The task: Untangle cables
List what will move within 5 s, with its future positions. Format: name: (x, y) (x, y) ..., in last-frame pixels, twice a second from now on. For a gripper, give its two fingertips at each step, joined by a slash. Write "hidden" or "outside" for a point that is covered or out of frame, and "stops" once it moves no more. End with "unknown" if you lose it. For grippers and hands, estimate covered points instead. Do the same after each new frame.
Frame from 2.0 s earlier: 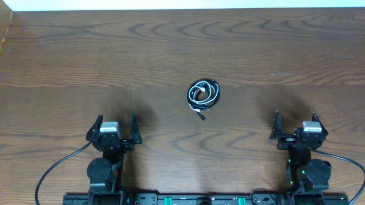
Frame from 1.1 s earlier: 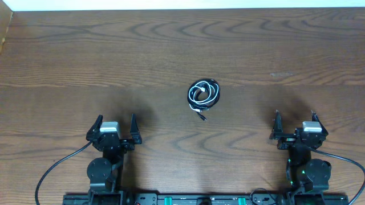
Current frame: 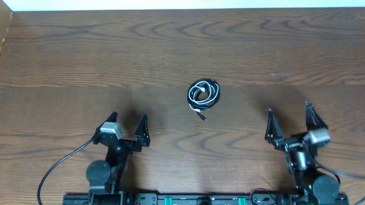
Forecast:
robot's left gripper: (118, 112)/(145, 116) (110, 109)/(141, 112) (133, 111)/(158, 108) (125, 106)/(151, 95) (148, 109)/(172, 106) (152, 97)/(179, 97) (145, 97)/(174, 95) (145, 97)/(174, 95) (145, 101)/(173, 99) stops
robot's right gripper: (271, 111)/(305, 104) (285, 105)/(325, 98) (243, 96)/(263, 86) (216, 83)/(239, 74) (210, 91)/(227, 93) (207, 94)/(218, 96) (209, 94)/(215, 95) (213, 94)/(216, 94) (214, 92)/(214, 92) (203, 80)/(203, 80) (200, 71)/(200, 71)

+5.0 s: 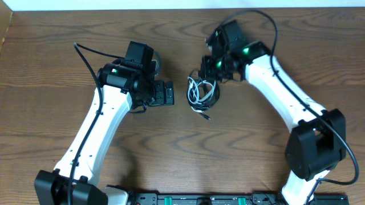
thick black cable: (204, 92) (203, 80) (202, 68) (209, 95) (209, 95) (209, 96) (209, 96) (208, 94) (207, 85) (201, 72) (190, 63)
white cable: (200, 93) (200, 80) (201, 80) (204, 74) (205, 74) (206, 73) (206, 73) (206, 73) (204, 73) (203, 73) (201, 73)
robot's left gripper: (146, 101)/(173, 99) (146, 100)/(174, 98) (147, 101)/(174, 99) (147, 101)/(174, 99) (147, 102)/(175, 99) (173, 110)/(199, 111) (181, 108)/(206, 110) (194, 113)/(195, 113) (211, 90)/(212, 90) (215, 41)/(216, 42) outside
robot's right gripper: (200, 71)/(200, 71) (204, 48)/(204, 48) (205, 11)/(205, 11) outside (225, 3)/(252, 3) (221, 40)/(254, 42) (244, 37)/(276, 44) (246, 38)/(279, 45) (250, 50)/(283, 56) (227, 69)/(254, 71) (206, 82)/(229, 84)

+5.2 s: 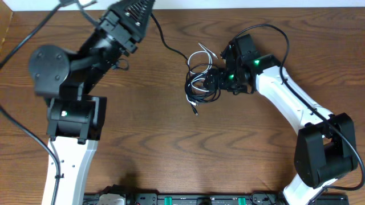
thick black cable: (185, 61) (175, 59) (165, 58) (167, 60) (169, 62) (172, 64) (175, 67) (177, 74) (177, 74) (177, 75) (176, 79)
thin black cable: (202, 90) (196, 91) (190, 92) (203, 91) (216, 90) (229, 84) (236, 82) (238, 96) (244, 99) (247, 97) (249, 94)
white cable: (201, 73) (197, 75) (192, 77) (201, 78) (210, 80) (216, 79) (216, 78) (216, 81) stops
robot's left gripper: outside outside outside outside outside (97, 0)/outside (93, 11)/(93, 10) (97, 18)/(97, 17) (98, 19)/(98, 18) (98, 20)/(98, 19) (100, 33)/(100, 32)
robot's right gripper: (205, 84)/(227, 86) (200, 92)/(220, 93) (198, 93)/(216, 96) (196, 94)/(211, 99) (214, 99)/(214, 99) (230, 65)/(230, 65) (257, 62)/(257, 62) (236, 71)/(263, 78) (229, 87)/(249, 93) (248, 87)/(249, 87) (252, 51)/(252, 51)

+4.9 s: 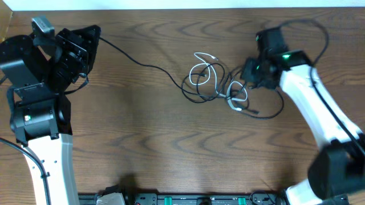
thick black cable: (177, 76) (173, 88) (169, 92) (165, 89) (162, 86) (161, 85) (168, 84) (187, 80) (201, 62) (223, 61) (234, 59)
thin black cable: (250, 94) (247, 93) (244, 94) (240, 95) (239, 97) (238, 98) (235, 98) (234, 98) (228, 107) (227, 111) (227, 111)
white cable: (217, 81) (212, 85) (207, 88) (204, 91) (198, 94) (194, 91) (193, 89) (196, 91) (207, 101) (210, 105) (210, 106)
robot's left gripper: (99, 29)/(100, 28) (101, 37)/(101, 36) (101, 37)/(101, 36) (95, 15)/(95, 14) outside outside (95, 12)/(93, 5) (100, 50)/(106, 37) (146, 63)/(160, 59) (189, 63)/(203, 76) (207, 59)/(214, 69)
robot's right gripper: (248, 75)/(248, 75) (273, 42)/(275, 43) (238, 53)/(266, 61) (185, 60)/(210, 56) (142, 75)/(160, 56) (144, 63)/(145, 63) (176, 27)/(176, 27) outside outside outside outside

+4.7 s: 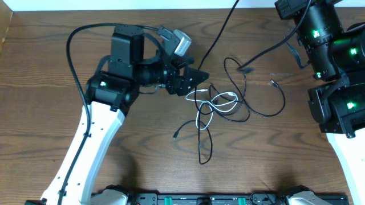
thick black cable: (234, 60) (235, 57) (240, 54) (241, 57) (240, 58) (240, 58) (238, 57) (232, 48) (218, 37) (198, 34) (174, 26)
thin black cable: (227, 111) (227, 112) (226, 112) (223, 114) (223, 114) (222, 114) (222, 115) (223, 111) (222, 108) (217, 110) (217, 110)
white cable: (210, 105) (210, 106) (210, 106) (210, 106) (210, 106) (210, 106) (210, 106) (213, 94) (217, 76) stops
robot's left gripper: (196, 60)/(209, 75) (211, 61)/(211, 62) (206, 55)/(210, 59) (202, 51)/(213, 61) (210, 51)/(222, 65) (217, 56)/(223, 64) (216, 56)/(216, 57) (203, 25)/(204, 25) outside outside outside
robot's right gripper: outside outside outside outside outside outside outside (286, 10)/(303, 24) (280, 33)/(309, 50) (274, 51)/(302, 66) (266, 52)/(294, 67)

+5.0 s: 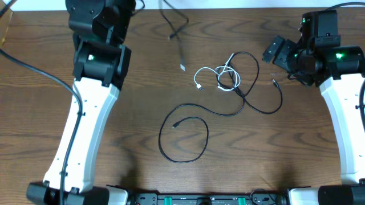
thick black cable: (174, 26) (157, 24) (141, 22) (112, 31) (96, 37) (96, 37) (96, 37) (96, 36) (96, 37) (96, 39) (96, 41)
robot's left gripper: outside outside outside (7, 24)/(25, 5) (57, 48)/(75, 35) (102, 41)/(122, 29) (104, 45)/(119, 34) (99, 20)/(99, 19) (80, 47)/(92, 36) (61, 55)/(74, 43) (71, 59)/(72, 58)
robot's right gripper: (266, 52)/(294, 67) (256, 54)/(284, 67) (248, 68)/(274, 80) (248, 71)/(274, 82) (242, 74)/(268, 84) (239, 75)/(266, 85) (239, 81)/(266, 91) stops

